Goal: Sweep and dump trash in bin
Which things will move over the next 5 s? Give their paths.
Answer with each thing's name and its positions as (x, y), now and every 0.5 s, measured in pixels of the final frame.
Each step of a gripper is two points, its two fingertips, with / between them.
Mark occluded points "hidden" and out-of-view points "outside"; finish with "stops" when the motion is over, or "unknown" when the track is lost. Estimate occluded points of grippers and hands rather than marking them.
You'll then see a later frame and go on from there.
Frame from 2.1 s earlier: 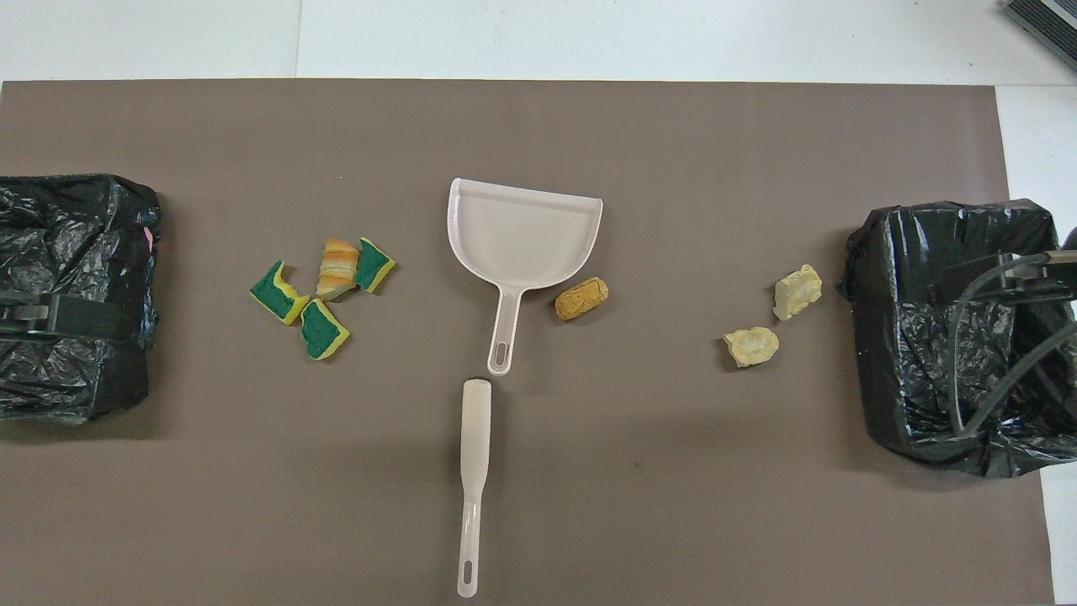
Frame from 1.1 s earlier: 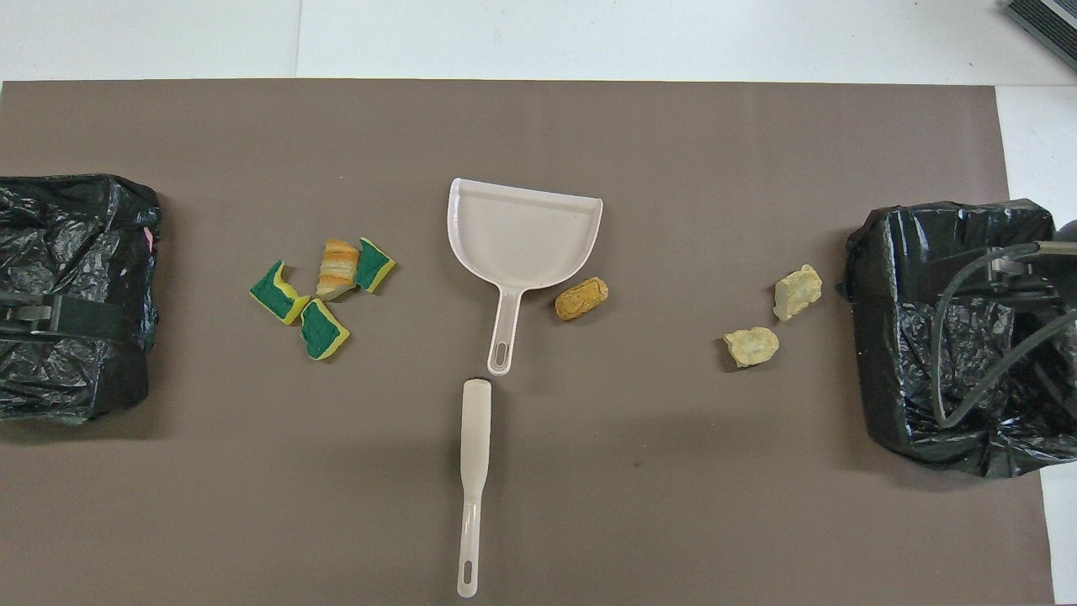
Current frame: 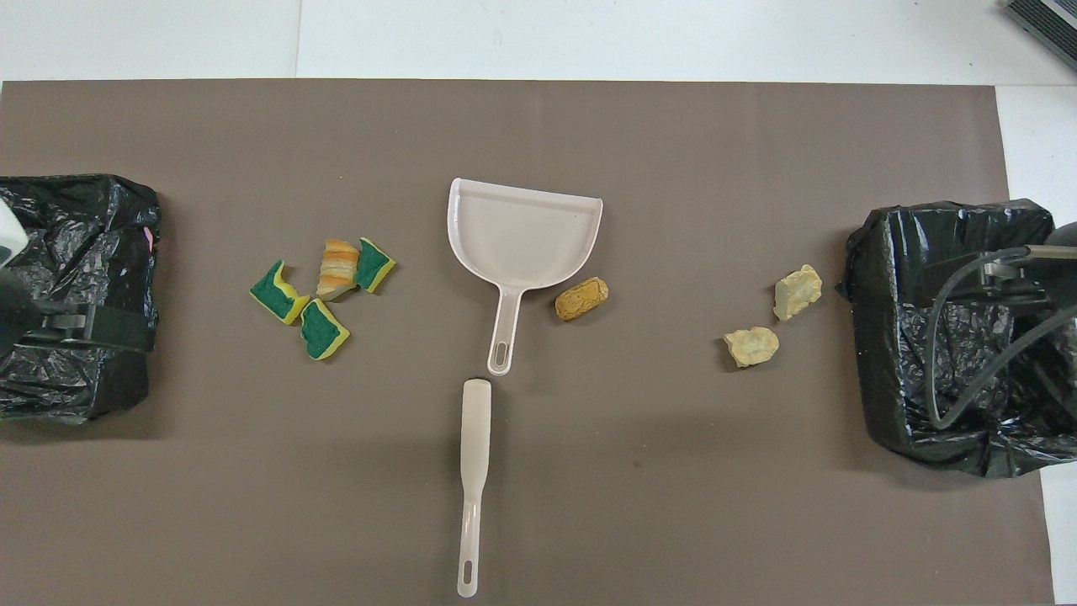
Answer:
beige hand brush: (473, 485) (473, 485) (473, 485) (473, 485) (473, 485) (474, 485) (467, 480) (413, 459) (325, 431) (252, 350) (189, 258)
robot's left gripper: (141, 338)/(45, 336) (268, 342)/(183, 339) (352, 378)/(273, 377) (442, 444)/(369, 441) (497, 513)/(431, 508) (507, 536)/(449, 529) (478, 522)/(460, 521) (429, 511)/(410, 510) (294, 459)/(273, 456) (204, 328)/(184, 325) (192, 307)/(173, 304)
robot's right gripper: (1011, 302)/(920, 294) (1003, 315)/(913, 307) (963, 317)/(879, 313) (830, 289)/(754, 290) (715, 290)/(645, 291) (719, 288)/(649, 289) (715, 288)/(645, 289) (647, 300)/(579, 295) (573, 332)/(509, 322) (541, 344)/(479, 334) (526, 339)/(500, 336)

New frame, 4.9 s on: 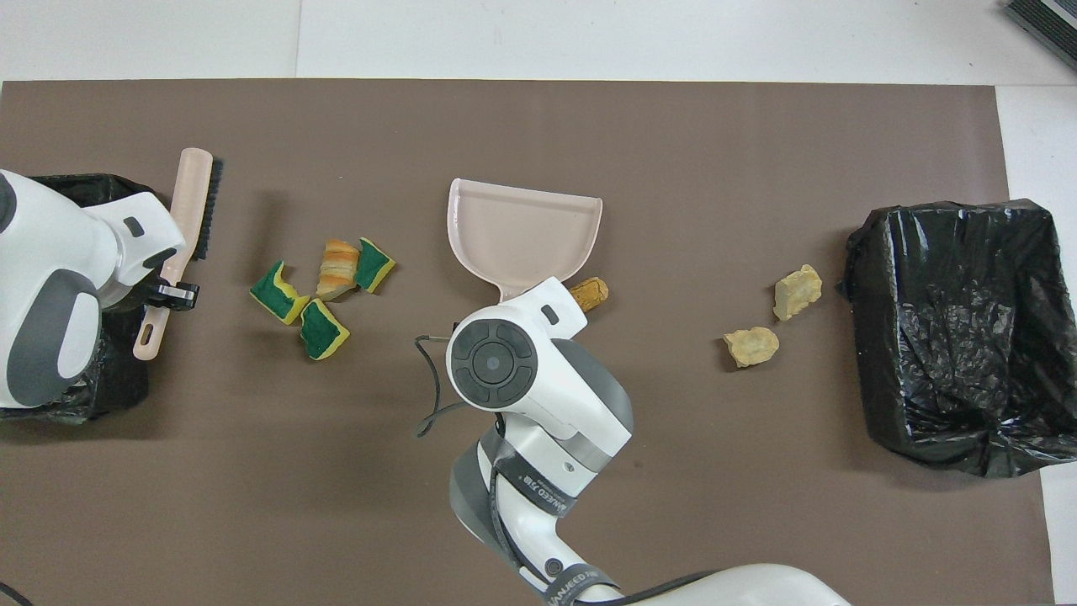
beige dustpan: (520, 253) (524, 248) (530, 238) (542, 276) (538, 298) (528, 308) (528, 314) (512, 322) (501, 328) stops
beige hand brush: (177, 251) (245, 292) (301, 330) (277, 295) (250, 313) (335, 349) (403, 363) (403, 349) (295, 356) (312, 332) (391, 365)
green and yellow sponge piece: (278, 293) (299, 303) (350, 325) (360, 328) (360, 328) (384, 328) (454, 343) (496, 342) (500, 346) stops
green and yellow sponge piece: (323, 330) (338, 340) (372, 364) (379, 369) (379, 369) (384, 369) (431, 395) (424, 402) (414, 401) stops
green and yellow sponge piece: (374, 264) (377, 263) (385, 261) (395, 266) (395, 266) (398, 266) (442, 270) (430, 274) (404, 279) (401, 279) hidden
striped croissant piece: (338, 268) (344, 271) (357, 278) (369, 283) (369, 283) (374, 285) (436, 298) (452, 295) (444, 300) (443, 301) (470, 310)
robot's left gripper: (184, 303)/(165, 300) (232, 337)/(214, 332) (297, 373)/(279, 369) (275, 340)/(256, 338) (261, 361)/(243, 363) (343, 392)/(325, 392) (415, 411)/(397, 410) (392, 398)/(372, 397) (286, 409)/(266, 411) (336, 377)/(319, 375) (389, 415)/(373, 409)
robot's right gripper: (527, 341)/(496, 337) (535, 317)/(514, 318) (590, 304)/(572, 317) (632, 286)/(625, 308) (624, 292)/(622, 314) (613, 298)/(613, 320) (615, 297)/(616, 319) (594, 301)/(596, 321) stops

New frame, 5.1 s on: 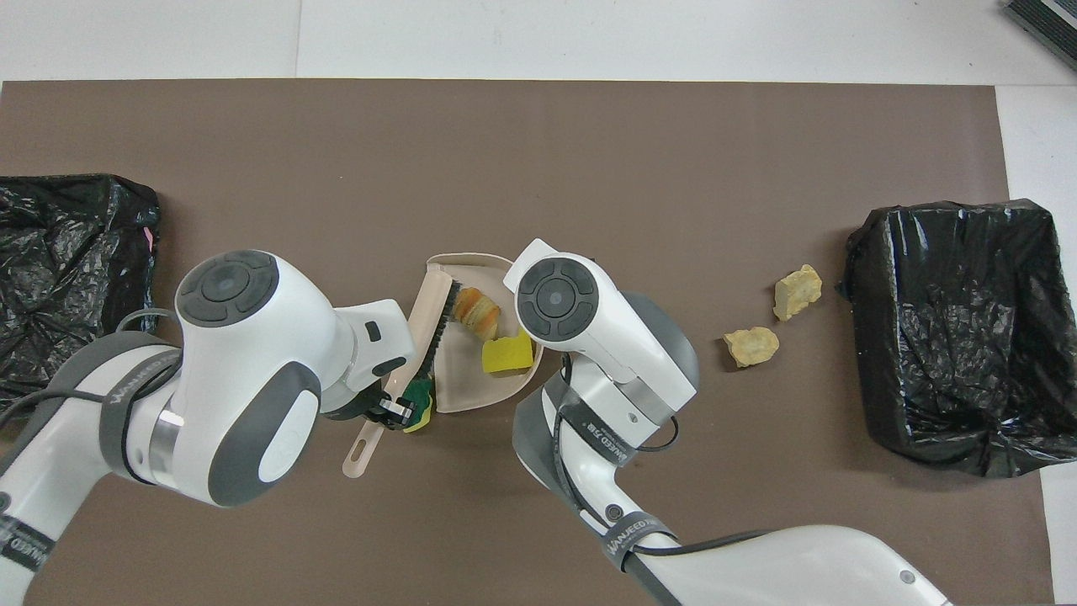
beige dustpan: (501, 330) (507, 335) (509, 343) (512, 355) (512, 359) (527, 372) (527, 368) (523, 359) (531, 336) (576, 320) (693, 316)
beige hand brush: (402, 370) (340, 418) (346, 439) (394, 438) (407, 416) (359, 451) (431, 437) (448, 423) (410, 412) (367, 400) (371, 409)
green and yellow sponge piece: (507, 353) (513, 357) (516, 366) (517, 379) (517, 382) (530, 397) (529, 395) (523, 389) (529, 369) (574, 353) (693, 350)
green and yellow sponge piece: (412, 401) (412, 401) (413, 401) (416, 401) (417, 402) (413, 401) (463, 386) (482, 373) (486, 349) (523, 333) (633, 333)
green and yellow sponge piece: hidden (370, 320) (360, 344) (394, 358) (438, 343) (441, 350) (472, 326) (484, 310) (498, 287) (543, 269) (650, 262)
striped croissant piece: (475, 311) (480, 317) (483, 325) (485, 337) (485, 340) (497, 352) (512, 334) (518, 321) (532, 303) (579, 289) (692, 285)
robot's left gripper: (392, 418)/(375, 412) (327, 453)/(307, 455) (346, 486)/(326, 488) (416, 480)/(397, 481) (383, 458)/(363, 462) (374, 490)/(356, 496) (455, 477)/(438, 480) (464, 473)/(446, 473) (419, 462)/(400, 460) (356, 445)/(336, 446) (385, 449)/(364, 452)
robot's right gripper: (594, 305)/(597, 325) (601, 309)/(604, 330) (606, 316)/(608, 337) (607, 334)/(609, 355) (609, 335)/(611, 356) (621, 347)/(624, 368) (627, 352)/(629, 373) (617, 344)/(617, 366) (625, 328)/(625, 350) (682, 310)/(681, 333) (832, 307)/(833, 333)

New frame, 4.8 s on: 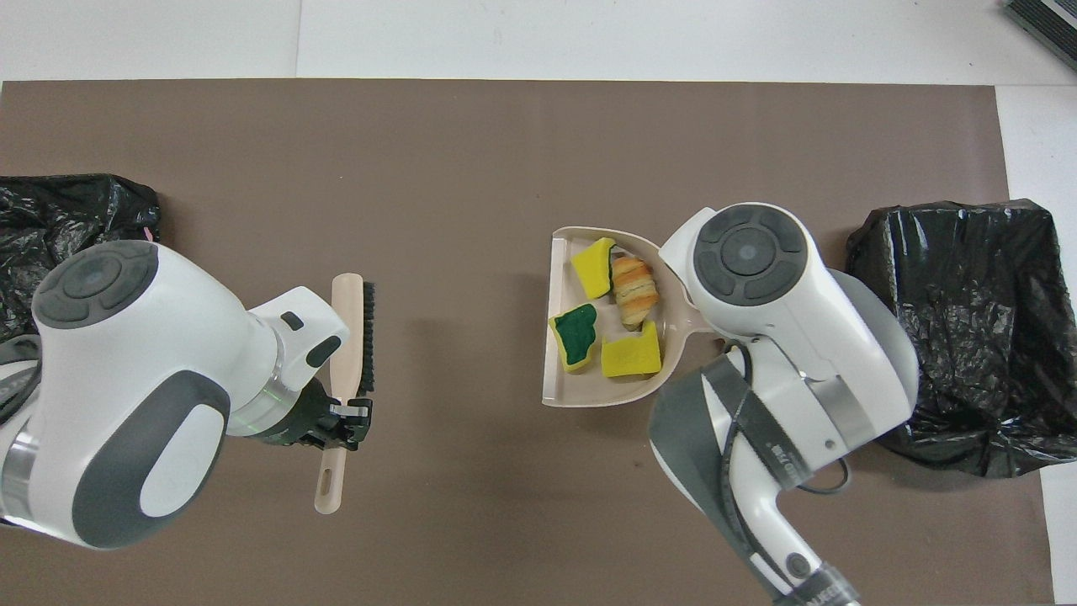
beige dustpan: (629, 320) (838, 308) (985, 296) (1042, 314) (1075, 350) (1075, 345) (1075, 333) (1026, 312) (895, 245) (762, 211) (685, 210)
beige hand brush: (343, 389) (434, 455) (473, 483) (488, 470) stops
green and yellow sponge piece: (631, 352) (835, 345) (980, 335) (1033, 345) (1075, 377) (1005, 370) (1005, 370) hidden hidden hidden (1005, 370)
green and yellow sponge piece: (574, 335) (769, 328) (912, 318) (965, 334) (971, 375) (966, 375) (966, 375) hidden (966, 375) hidden (966, 375)
green and yellow sponge piece: (592, 266) (784, 253) (926, 242) (967, 263) (922, 342) (919, 353) (919, 353) (919, 353) (919, 353) hidden hidden
striped croissant piece: (633, 288) (830, 278) (976, 268) (1022, 282) (966, 312) (984, 325) (984, 325) hidden (984, 325) hidden (984, 325)
robot's left gripper: (357, 438)/(336, 440) (451, 502)/(430, 504) (490, 525)/(471, 527) (504, 510)/(486, 512) (500, 510)/(482, 510) (504, 508)/(468, 510) (493, 430)/(429, 444) (390, 367)/(320, 379) (261, 349)/(190, 355) (171, 314)/(86, 320) (94, 308)/outside
robot's right gripper: (776, 311)/(776, 336) (993, 295)/(995, 322) outside outside outside outside outside outside (1018, 301)/(1002, 324) (829, 320)/(805, 330) (676, 330)/(652, 334)

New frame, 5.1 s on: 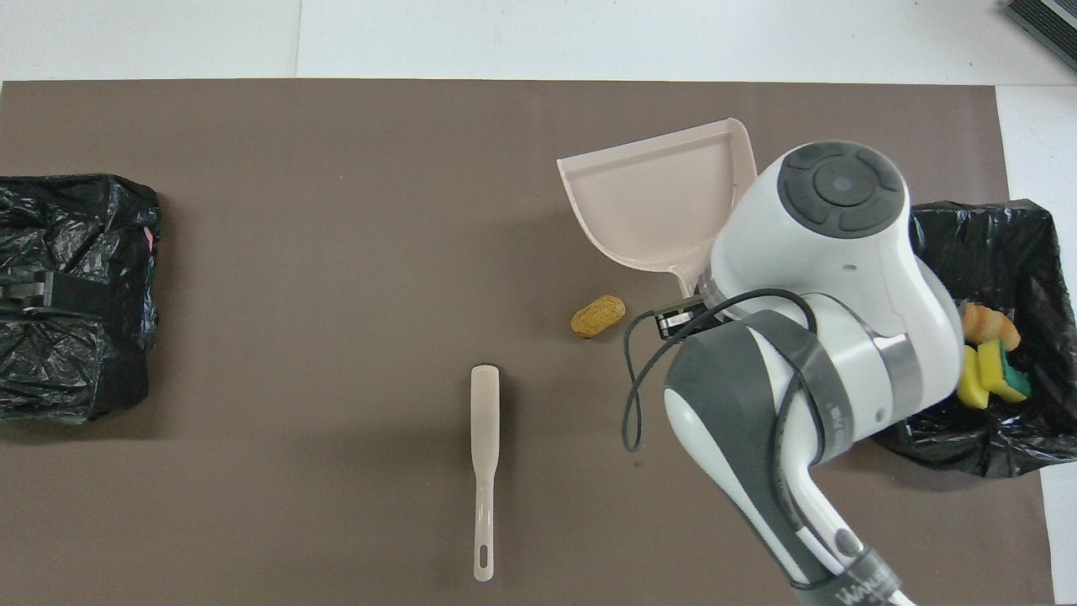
beige dustpan: (666, 210) (518, 219) (486, 218) (488, 216) (489, 217) (493, 217) (493, 220) (495, 235) stops
robot's right gripper: (642, 334)/(617, 337) (517, 335)/(493, 335) (495, 324)/(474, 324) (495, 318)/(474, 318) (496, 320)/(474, 319) (497, 320)/(476, 319) (499, 319)/(477, 318) (502, 319)/(477, 318) (517, 311)/(461, 307) (526, 331)/(459, 327) (520, 452)/(453, 448)

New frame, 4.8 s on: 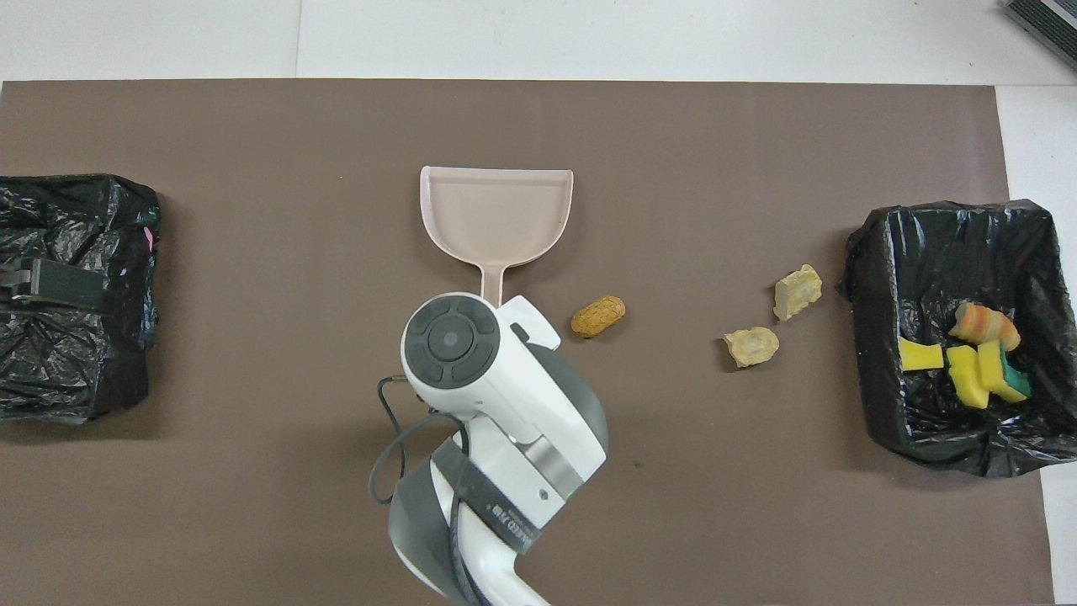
beige dustpan: (495, 237) (495, 237) (495, 237) (495, 237) (495, 237) (495, 237) (495, 237) (485, 221) (443, 247) (429, 280) (469, 322)
beige hand brush: hidden (485, 470) (485, 470) (490, 473) (541, 480) (601, 483) (727, 423) (815, 369) (793, 369) (749, 379) (674, 376)
pale yellow food chunk: (751, 345) (751, 345) (751, 345) (751, 345) (751, 345) (751, 345) (751, 345) (751, 345) (736, 348) (703, 355) (632, 373)
pale yellow food chunk: (798, 291) (798, 291) (798, 291) (798, 291) (798, 291) (798, 291) (798, 291) (798, 291) (778, 292) (742, 298) (660, 315)
robot's left gripper: (103, 302)/(5, 310) (118, 274)/(20, 280) (316, 216)/(231, 222) (482, 227)/(414, 230) (532, 291)/(469, 287) (526, 309)/(465, 305) (506, 323)/(471, 321) (470, 311)/(449, 306) (361, 326)/(344, 310) (332, 356)/(325, 334) (368, 360)/(364, 338)
robot's right gripper: (522, 399)/(455, 395) (526, 509)/(460, 504) (528, 526)/(469, 521) (505, 523)/(478, 521) (543, 538)/(524, 536) (651, 533)/(630, 529) (762, 461)/(741, 458) (834, 400)/(814, 398) (815, 414)/(797, 414) (712, 431)/(694, 432) (671, 428)/(653, 429)

